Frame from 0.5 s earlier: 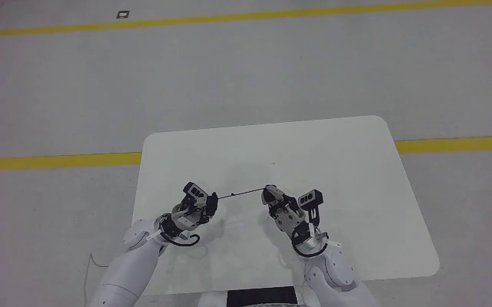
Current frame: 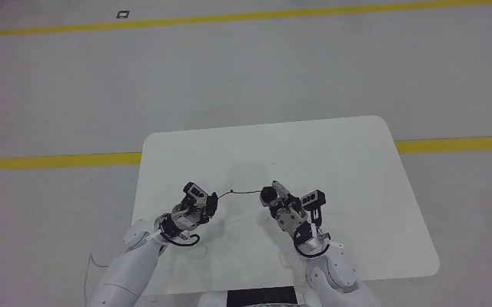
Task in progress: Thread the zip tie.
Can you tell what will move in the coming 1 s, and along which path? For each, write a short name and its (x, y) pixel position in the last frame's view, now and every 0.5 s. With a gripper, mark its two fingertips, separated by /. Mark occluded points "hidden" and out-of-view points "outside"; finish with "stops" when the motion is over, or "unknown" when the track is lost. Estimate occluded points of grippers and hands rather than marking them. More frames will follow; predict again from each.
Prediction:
robot's right gripper: (273, 182)/(265, 187) (322, 173)/(284, 192) (324, 172)/(285, 190)

